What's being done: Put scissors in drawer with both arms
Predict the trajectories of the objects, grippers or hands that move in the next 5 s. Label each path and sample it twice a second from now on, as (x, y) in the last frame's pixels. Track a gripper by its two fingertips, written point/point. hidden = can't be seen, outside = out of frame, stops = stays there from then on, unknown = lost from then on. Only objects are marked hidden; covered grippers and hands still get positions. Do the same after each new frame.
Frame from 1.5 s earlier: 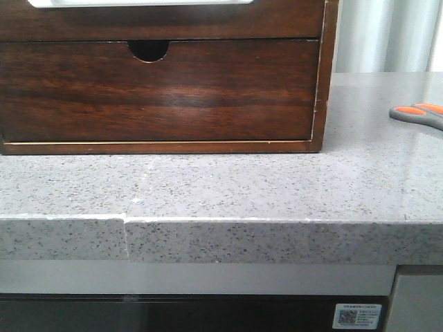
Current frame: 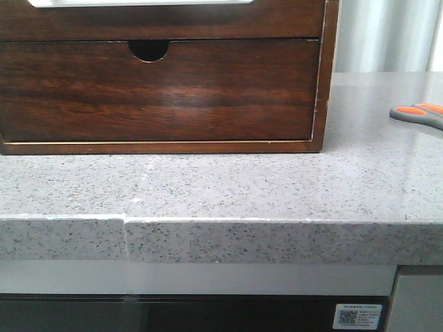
wooden drawer with white handle: (161, 19) (161, 19) (161, 19) (161, 19) (161, 19) (161, 19) (162, 20) (163, 20) (166, 23) (170, 25) (174, 26)
left gripper: outside outside outside outside outside (75, 4)/(79, 0) (78, 6)/(80, 1) (81, 9)/(82, 1) (64, 11)/(64, 2) (41, 12)/(41, 3) (44, 22)/(46, 8)

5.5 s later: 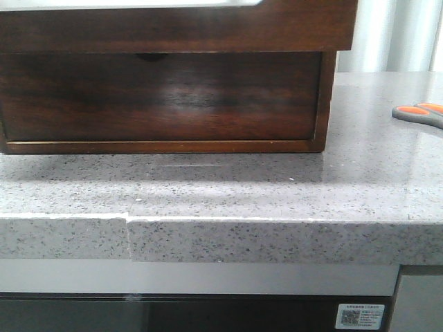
grey and orange scissors: (424, 116) (424, 116) (424, 116) (424, 116) (424, 116) (422, 115) (428, 38) hidden hidden hidden hidden
right gripper: outside outside (441, 108)/(442, 101) (437, 121)/(442, 113) (435, 133)/(442, 123) (439, 134)/(442, 127) outside outside outside outside outside

